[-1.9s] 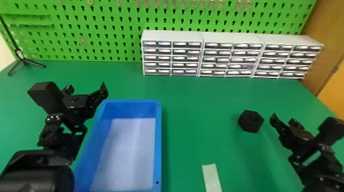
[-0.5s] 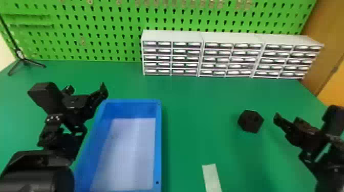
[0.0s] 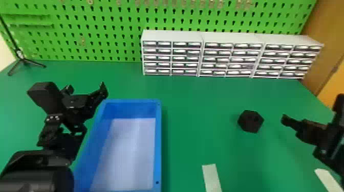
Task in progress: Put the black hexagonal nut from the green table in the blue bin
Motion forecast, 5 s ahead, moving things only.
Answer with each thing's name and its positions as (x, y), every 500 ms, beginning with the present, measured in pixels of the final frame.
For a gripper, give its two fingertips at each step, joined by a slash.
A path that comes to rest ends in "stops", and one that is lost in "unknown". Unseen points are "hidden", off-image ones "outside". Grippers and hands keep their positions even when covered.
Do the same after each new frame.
robot's right gripper: (283, 116)/(302, 121) (290, 123)/(310, 128) (302, 127)/(325, 131) (304, 121)/(328, 125) (294, 122)/(317, 124) (288, 119)/(310, 121) (284, 118)/(305, 120) (281, 123)/(301, 125) (278, 124)/(298, 126) (276, 122)/(295, 124) (272, 122)/(290, 123)

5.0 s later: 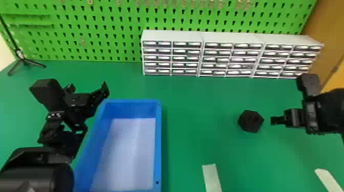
robot's right gripper: (272, 122)/(290, 123) (267, 121)/(284, 121) (267, 120)/(284, 119) (261, 117)/(278, 116) (256, 116)/(272, 115) (255, 117)/(271, 116) (255, 117)/(270, 116) (255, 119)/(270, 118) (255, 120)/(270, 119) (254, 122)/(269, 121) (255, 124)/(269, 123)

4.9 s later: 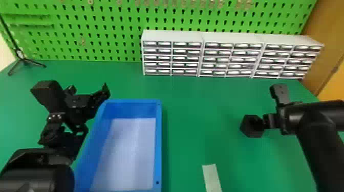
black hexagonal nut: (252, 126) (254, 125) (253, 124) (252, 121) (253, 107) (237, 85) (206, 75) (167, 86) (144, 101) (131, 114) (127, 117)
robot's right gripper: (254, 124)/(269, 122) (257, 124)/(265, 123) (256, 123)/(263, 122) (255, 119)/(262, 118) (258, 105)/(263, 104) (246, 81)/(251, 81) (214, 70)/(218, 70) (173, 80)/(178, 79) (143, 100)/(148, 98) (133, 111)/(138, 108) (131, 112)/(136, 110)

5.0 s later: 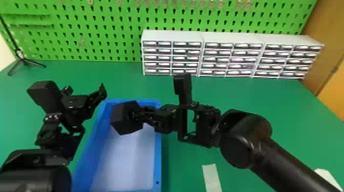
black hexagonal nut: (127, 117) (133, 123) (126, 123) (122, 124) stops
robot's right gripper: (131, 112)/(136, 110) (128, 117)/(144, 109) (130, 116)/(146, 108) (151, 105)/(168, 97) (196, 94)/(212, 94) (232, 90)/(249, 93) (256, 91)/(275, 96) (275, 102)/(295, 110) (286, 110)/(306, 120) (287, 109)/(308, 120) (282, 105)/(302, 114)

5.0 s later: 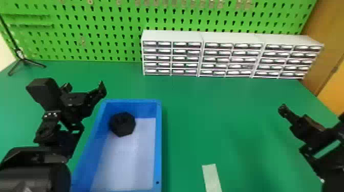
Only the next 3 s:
robot's right gripper: (282, 105)/(302, 114) (277, 104)/(297, 112) (274, 99)/(294, 107) (265, 89)/(286, 95) (266, 92)/(286, 98) (265, 93)/(285, 99) (264, 94)/(285, 100)

